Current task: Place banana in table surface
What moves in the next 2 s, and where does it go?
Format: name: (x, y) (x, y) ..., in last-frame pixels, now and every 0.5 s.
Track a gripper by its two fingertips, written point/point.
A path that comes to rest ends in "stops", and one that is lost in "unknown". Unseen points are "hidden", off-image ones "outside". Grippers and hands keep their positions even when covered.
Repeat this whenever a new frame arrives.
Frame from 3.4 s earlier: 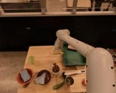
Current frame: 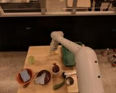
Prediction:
yellow banana: (52, 54) (51, 57) (49, 59) (49, 60) (49, 61)
robot's right gripper: (50, 55)/(50, 54) (49, 57)/(49, 56) (49, 60)/(48, 57) (52, 63)/(46, 56) (52, 63)/(46, 56)

